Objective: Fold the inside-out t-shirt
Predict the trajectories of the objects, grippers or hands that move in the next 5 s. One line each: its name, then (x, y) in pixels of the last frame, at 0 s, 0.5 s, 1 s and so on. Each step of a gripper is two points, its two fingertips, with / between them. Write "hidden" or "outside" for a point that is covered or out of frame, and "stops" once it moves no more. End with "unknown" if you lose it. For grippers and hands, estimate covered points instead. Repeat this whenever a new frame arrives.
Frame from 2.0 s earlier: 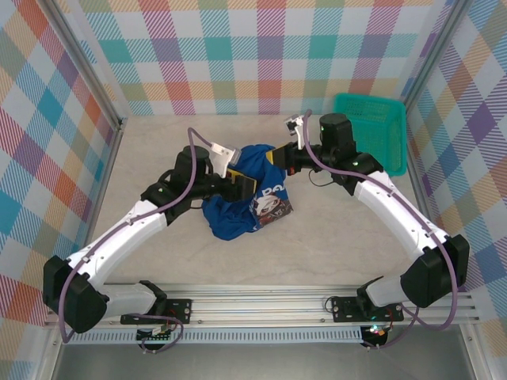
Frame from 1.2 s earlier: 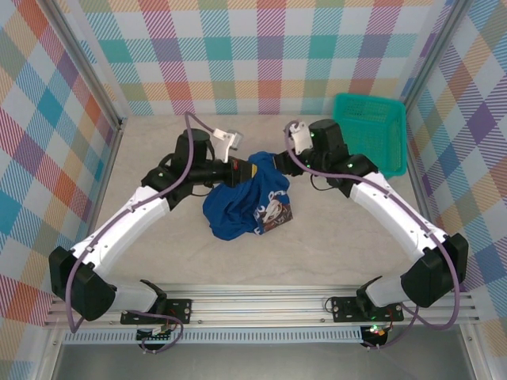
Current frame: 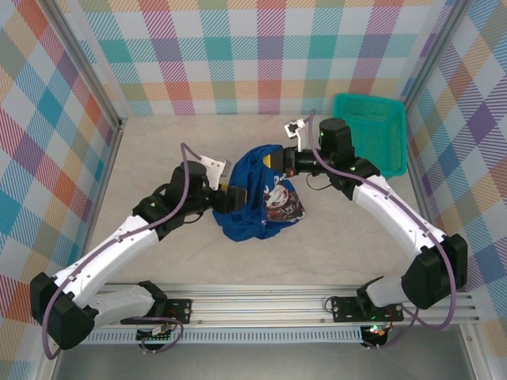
blue printed t-shirt: (257, 196) (261, 191) (268, 198) (268, 198) (268, 198) (265, 190) (262, 182) (261, 186) (257, 189) (248, 186) (245, 176)
robot's left gripper: (227, 186)/(244, 192) (222, 169)/(222, 169) (209, 177)/(223, 175) (240, 184)/(251, 182) (250, 177)/(258, 177) (257, 179)/(258, 179) (226, 121)/(226, 121) (251, 122)/(251, 122) (244, 115)/(244, 115) (238, 110)/(239, 110) (219, 103)/(220, 103)
robot's right gripper: (265, 160)/(265, 160) (276, 152)/(276, 152) (274, 151)/(274, 151) (274, 150)/(274, 150) (274, 152)/(274, 152) (274, 151)/(274, 151) (289, 121)/(289, 121) (291, 105)/(291, 105) (279, 171)/(294, 165) (241, 226)/(257, 215) (266, 193)/(266, 193)

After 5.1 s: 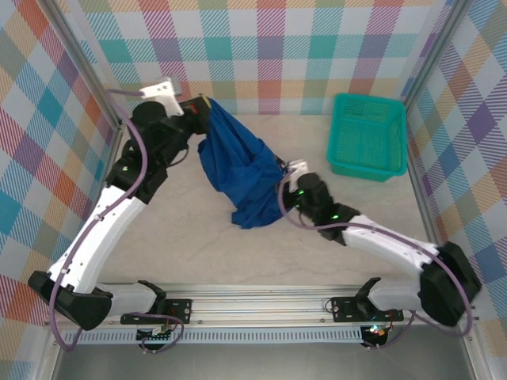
blue printed t-shirt: (244, 170) (250, 186) (253, 205) (254, 215) (256, 215) (264, 214) (272, 211) (269, 212) (265, 214) (261, 211) (256, 209)
robot's left gripper: (203, 98)/(203, 98) (178, 112)/(178, 112) (195, 224)/(195, 224) (196, 227)/(196, 227) (196, 226)/(196, 226) (192, 227)/(202, 223) (224, 200)/(240, 206) (246, 199)/(246, 199) (243, 199)/(243, 199) (239, 202)/(239, 202) (227, 184)/(227, 184)
robot's right gripper: (280, 182)/(280, 182) (320, 145)/(320, 145) (312, 212)/(321, 210) (252, 224)/(263, 211) (259, 222)/(261, 218) (255, 195)/(255, 195) (254, 193)/(254, 193) (260, 194)/(260, 194) (268, 204)/(276, 198) (243, 226)/(251, 219) (259, 233)/(259, 233)

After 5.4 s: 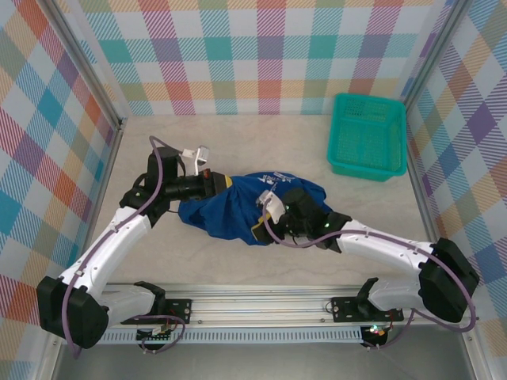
robot's left gripper: (230, 182)/(230, 182) (231, 184)/(231, 184) (221, 183)/(221, 183) (214, 199)/(226, 198) (227, 216)/(235, 216) (236, 212)/(239, 212) (230, 196)/(231, 196) (239, 204)/(239, 204) stops
robot's right gripper: (253, 229)/(260, 221) (241, 208)/(251, 199) (245, 209)/(245, 209) (245, 205)/(245, 205) (246, 205)/(246, 205) (247, 205)/(247, 205) (268, 194)/(268, 193) (277, 191)/(284, 188) (259, 214)/(262, 207) (249, 217)/(249, 215) (248, 213)/(249, 211)

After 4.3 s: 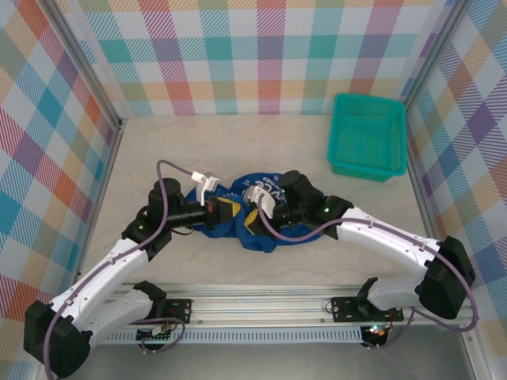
robot's left gripper: (239, 205)/(239, 205) (239, 206)/(239, 206) (235, 203)/(235, 204) (228, 200)/(228, 200) (223, 202)/(223, 202) (222, 203)/(222, 203) (223, 203)/(223, 203) (220, 202)/(220, 202) (215, 200)/(224, 201) (240, 215)/(250, 220) (237, 213)/(237, 213)
robot's right gripper: (246, 224)/(247, 222) (249, 213)/(251, 209) (247, 211)/(247, 211) (260, 201)/(260, 201) (257, 194)/(257, 194) (243, 216)/(247, 210) (241, 229)/(247, 224) (254, 215)/(254, 215) (252, 201)/(252, 201) (256, 200)/(256, 200) (273, 197)/(273, 197)

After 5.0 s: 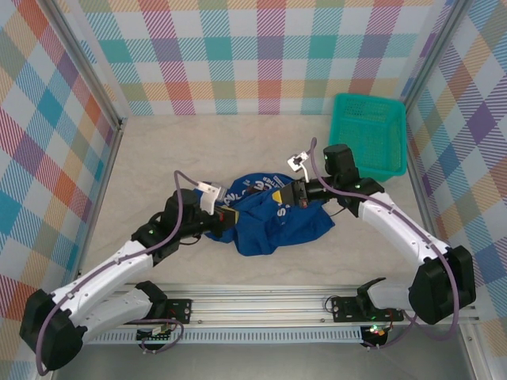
robot's left gripper: (237, 213)/(237, 213) (236, 215)/(236, 215) (243, 217)/(243, 217) (243, 218)/(243, 218) (221, 218)/(222, 218) (199, 229)/(215, 229) (226, 237)/(228, 237) (225, 217)/(225, 217) (230, 213)/(230, 213) stops
robot's right gripper: (273, 197)/(273, 197) (278, 196)/(278, 196) (277, 207)/(284, 200) (258, 212)/(265, 198) (252, 226)/(252, 226) (247, 246)/(247, 246) (252, 249)/(252, 249) (264, 229)/(264, 229) (273, 214)/(274, 213) (267, 224)/(277, 216) (254, 215)/(258, 211)

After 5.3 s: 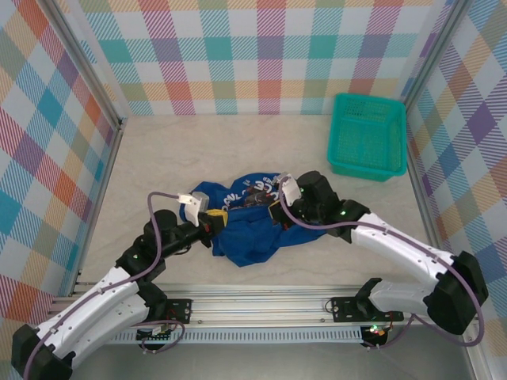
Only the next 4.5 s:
robot's left gripper: (226, 213)/(226, 213) (230, 218)/(233, 220) (237, 219)/(247, 223) (247, 214)/(247, 214) (240, 212)/(240, 212) (241, 210)/(241, 210) (241, 212)/(242, 212) (237, 216)/(243, 219) (179, 195)/(198, 187) (190, 205)/(198, 201)
robot's right gripper: (270, 208)/(270, 208) (279, 209)/(279, 209) (278, 209)/(278, 208) (280, 208)/(280, 208) (295, 194)/(295, 194) (290, 210)/(299, 205) (270, 211)/(281, 201) (276, 208)/(290, 200) (263, 177)/(280, 170) (272, 180)/(272, 180)

